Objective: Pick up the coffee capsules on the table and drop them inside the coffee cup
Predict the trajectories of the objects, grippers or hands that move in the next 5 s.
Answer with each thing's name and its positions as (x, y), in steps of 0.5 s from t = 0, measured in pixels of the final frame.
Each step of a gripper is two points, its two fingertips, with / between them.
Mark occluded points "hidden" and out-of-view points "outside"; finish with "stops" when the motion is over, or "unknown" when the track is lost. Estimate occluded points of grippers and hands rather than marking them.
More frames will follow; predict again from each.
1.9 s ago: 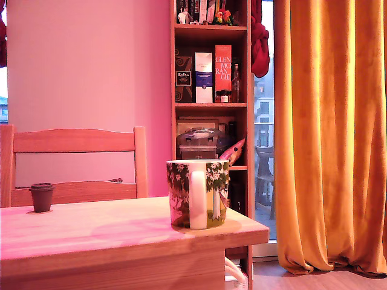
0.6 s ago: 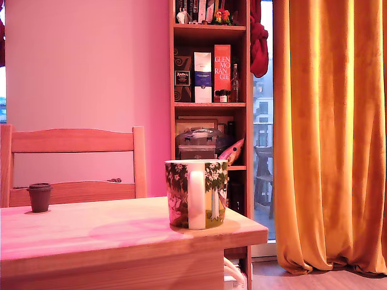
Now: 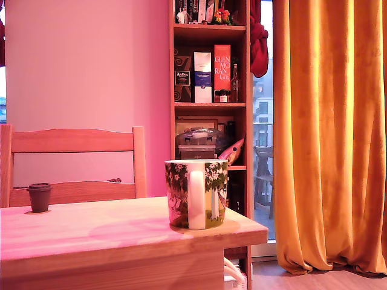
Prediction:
dark brown coffee capsule: (40, 198) (40, 198) (40, 198) (40, 198) (40, 198) (40, 198) (40, 198) (45, 177) (54, 144) (75, 110) (125, 92)
gripper: outside outside/(6, 177) outside/(21, 187) outside/(26, 191) (20, 197)/(52, 194) (35, 200)/(65, 197) (39, 207)/(61, 205) (51, 207)/(61, 206) (63, 156)/(72, 153) (91, 124)/(98, 120) (143, 114)/(152, 109)

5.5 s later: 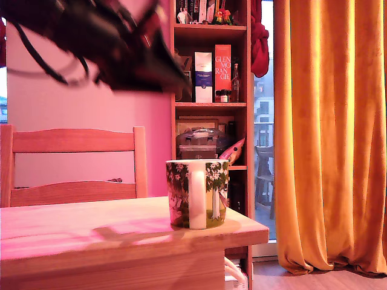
dark brown coffee capsule: (175, 73) (184, 110) (188, 134) (188, 141) hidden hidden hidden hidden hidden hidden hidden
beige coffee capsule: hidden hidden hidden hidden hidden hidden (116, 198) (122, 205) (125, 209) stops
gripper: (180, 90)/(189, 84) (197, 144)/(207, 140) (194, 153)/(203, 150) (198, 147)/(207, 143) (194, 147)/(216, 137) (201, 139)/(216, 131) (171, 87)/(171, 87) (133, 102)/(133, 102) (138, 101)/(138, 101) (124, 80)/(124, 80) (91, 126)/(91, 126)

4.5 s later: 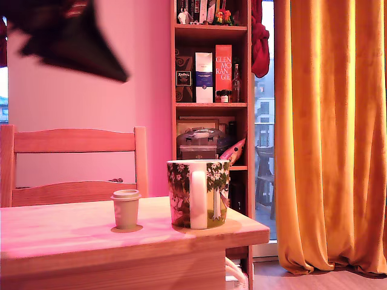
gripper: (124, 80)/(124, 80) (91, 126)/(91, 126) (79, 145)/(79, 145) (60, 159)/(60, 159) (50, 166)/(50, 166) (53, 159)/(68, 158) (50, 181)/(83, 181) (71, 202)/(101, 204) (76, 196)/(106, 197) (86, 180)/(116, 179) (112, 199)/(140, 201)

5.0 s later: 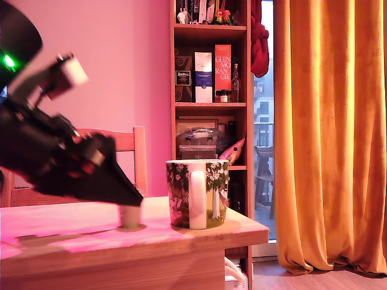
beige coffee capsule: (130, 208) (132, 208) (132, 208) (132, 208) (133, 208) (134, 208) (135, 208) (138, 192) (142, 135) (182, 81) (197, 117)
gripper: (112, 199)/(140, 201) (115, 212)/(143, 215) (126, 206)/(153, 207) (122, 218)/(149, 220) (126, 220)/(143, 221) (130, 219)/(139, 220) (130, 219)/(139, 220) (133, 213)/(143, 212) (137, 138)/(146, 136) (177, 98)/(187, 93) (194, 131)/(204, 128)

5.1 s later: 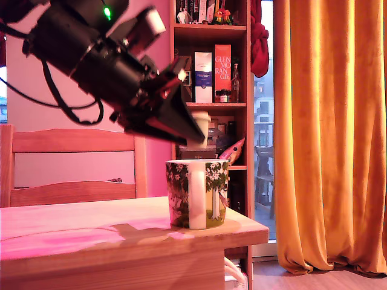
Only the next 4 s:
gripper: (193, 143)/(203, 139) (193, 144)/(203, 140) (193, 144)/(203, 141) (187, 146)/(211, 138) (189, 144)/(201, 140) (184, 126)/(184, 126) (125, 124)/(125, 124) (51, 95)/(51, 95) outside

